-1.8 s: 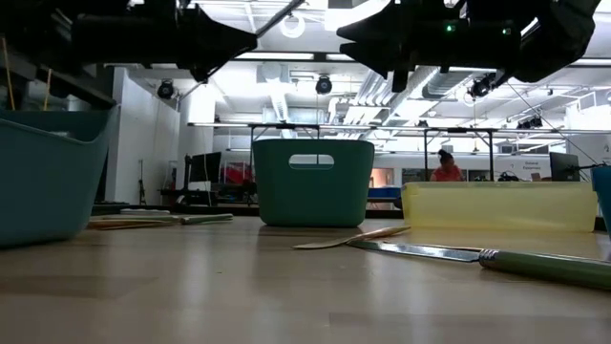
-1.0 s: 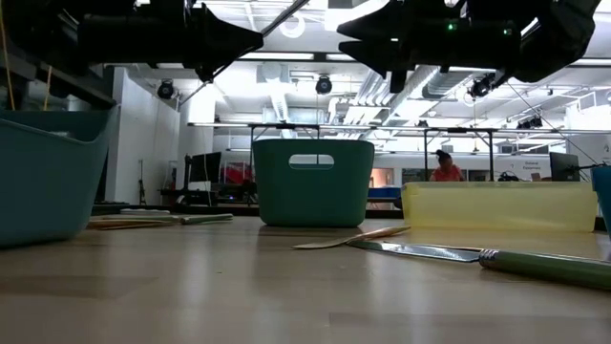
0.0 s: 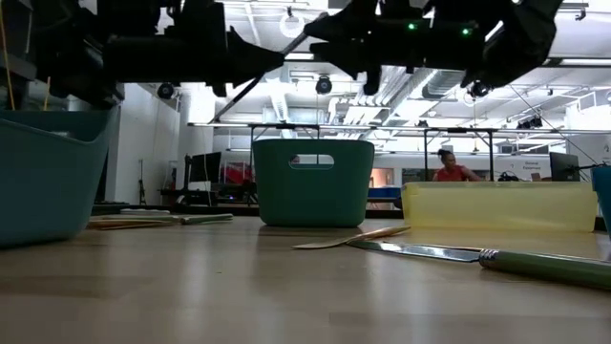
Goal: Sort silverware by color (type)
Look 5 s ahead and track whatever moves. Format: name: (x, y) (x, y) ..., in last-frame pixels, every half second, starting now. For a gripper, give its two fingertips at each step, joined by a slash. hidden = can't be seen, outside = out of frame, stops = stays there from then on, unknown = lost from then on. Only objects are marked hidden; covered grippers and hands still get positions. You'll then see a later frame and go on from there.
green-handled table knife: (269, 67) (273, 70) (276, 73) (280, 76) (341, 67) (402, 57) (441, 76) (464, 112) (488, 149) (487, 176) (487, 202)
robot's left gripper: (283, 61)/(283, 60) (292, 67)/(292, 66) (294, 67)/(295, 66) (289, 72)/(295, 68) (255, 25)/(258, 12) (210, 5)/outside (210, 8)/outside (211, 13)/outside (211, 18)/(210, 5) stops
robot's right gripper: (304, 30)/(310, 47) (299, 27)/(306, 44) (302, 34)/(303, 38) (303, 31)/(304, 35) (330, 15)/(332, 17) outside (440, 16)/(442, 19) (426, 29)/(428, 29) (442, 118)/(444, 118) (447, 170)/(448, 169) (440, 193)/(443, 191)

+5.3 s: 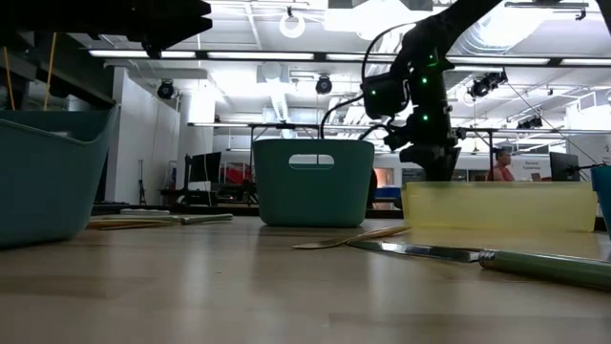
robot's left gripper: (211, 22)/(210, 9) (211, 29)/(211, 17) (212, 20)/(206, 7) (212, 34)/(208, 27) (212, 41)/(210, 34) (212, 42)/(210, 35) (198, 66)/(206, 63) (183, 96)/(193, 98) (159, 161)/(167, 166) (156, 175)/(160, 181) (184, 155)/(185, 155)
robot's right gripper: (442, 193)/(446, 190) (424, 150)/(429, 150) (368, 33)/(368, 40) (342, 45)/(343, 51) (342, 43)/(344, 50) (343, 47)/(345, 54) (343, 47)/(345, 54) (343, 53)/(345, 60) (343, 54)/(345, 62) (343, 54)/(345, 62) (343, 60)/(346, 68)

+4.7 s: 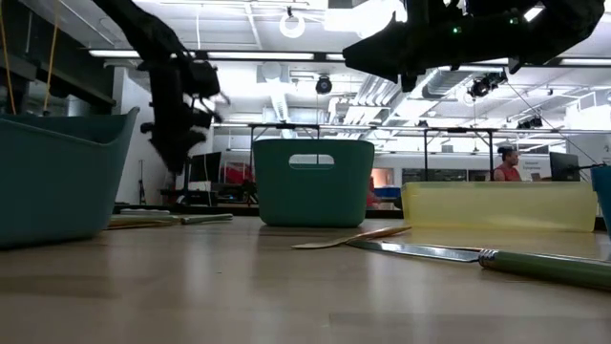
grey plastic knife: (145, 212) (145, 212) (145, 212) (145, 212) (145, 212) (145, 212) (145, 212) (145, 212) (146, 212) (152, 213) (158, 213)
robot's left gripper: (172, 166)/(179, 169) (166, 169)/(167, 169) (157, 189)/(157, 189) (156, 194)/(156, 194) (166, 206)/(166, 206) (188, 215)/(188, 215) (198, 189)/(198, 189) (201, 197)/(201, 197) (189, 218)/(189, 218) (216, 222)/(216, 222) (220, 179)/(220, 179)
robot's right gripper: (343, 54)/(345, 62) (343, 60)/(346, 67) (343, 58)/(345, 65) (343, 58)/(345, 65) (343, 58)/(345, 65) (343, 58)/(345, 65) (343, 58)/(345, 65) (343, 60)/(345, 68) (343, 63)/(346, 71) (344, 69)/(346, 77) (344, 69)/(346, 77)

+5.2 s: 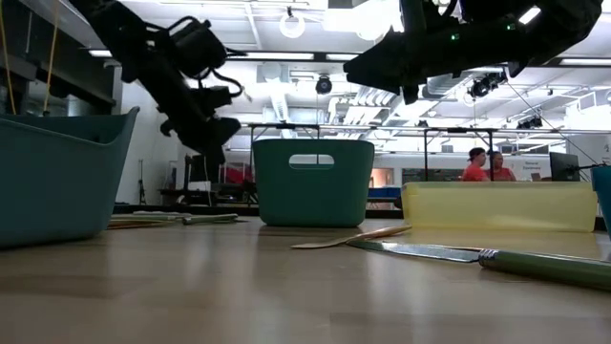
grey plastic knife: (160, 213) (160, 213) (160, 213) (160, 213) (157, 214) (161, 211) (180, 160) (206, 95) (220, 60) (239, 68) (261, 75)
robot's left gripper: (222, 159)/(222, 159) (197, 167)/(202, 167) (178, 194)/(175, 197) (166, 215)/(159, 220) (162, 217)/(161, 217) (158, 215)/(157, 216) (185, 158)/(185, 159) (207, 86)/(208, 86) (222, 55)/(222, 54) (236, 58)/(237, 56) (266, 68)/(266, 66)
robot's right gripper: (344, 69)/(346, 77) (344, 69)/(346, 77) (344, 69)/(346, 77) (344, 69)/(346, 77) (344, 70)/(346, 78) (344, 70)/(347, 79) (344, 72)/(347, 80) (344, 75)/(347, 82) (343, 60)/(346, 69) (325, 34)/(327, 44) (275, 44)/(279, 53)

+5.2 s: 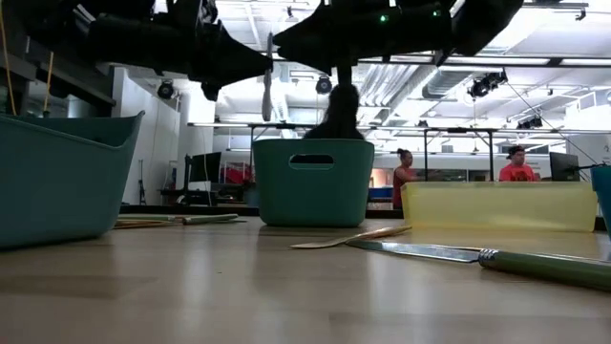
grey plastic knife: (268, 77) (277, 77) (282, 77) (333, 77) (392, 76) (416, 80) (436, 84) (478, 130) (502, 189) (497, 212) (496, 218)
robot's left gripper: (272, 67)/(272, 65) (286, 72)/(286, 71) (285, 75)/(286, 71) (254, 63)/(255, 58) (214, 38)/(213, 31) (216, 43)/(214, 36) (217, 47)/(216, 40) stops
robot's right gripper: (275, 41)/(278, 51) (273, 42)/(277, 52) (275, 51)/(276, 53) (313, 35)/(313, 36) (382, 56)/(383, 57) (409, 66)/(410, 67) (413, 64)/(414, 65) (470, 137)/(471, 137) (491, 196)/(492, 196) (487, 220)/(489, 219) (488, 219)/(490, 217)

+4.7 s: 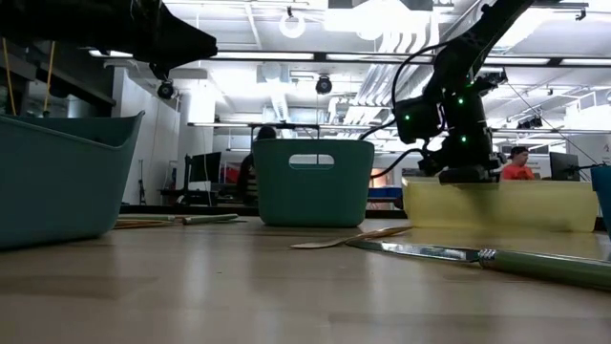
robot's left gripper: (217, 50)/(216, 43) (217, 50)/(216, 43) (217, 50)/(216, 43) (217, 50)/(216, 44) (216, 52)/(215, 47) (216, 53)/(215, 47) (205, 133)/(210, 133) (201, 198)/(207, 198) (198, 215)/(202, 216) stops
robot's right gripper: (486, 221)/(489, 219) (485, 208)/(487, 206) (418, 135)/(422, 136) (376, 30)/(375, 37) (364, 45)/(364, 51) (364, 44)/(364, 51) (364, 44)/(364, 51) (364, 46)/(364, 53) stops

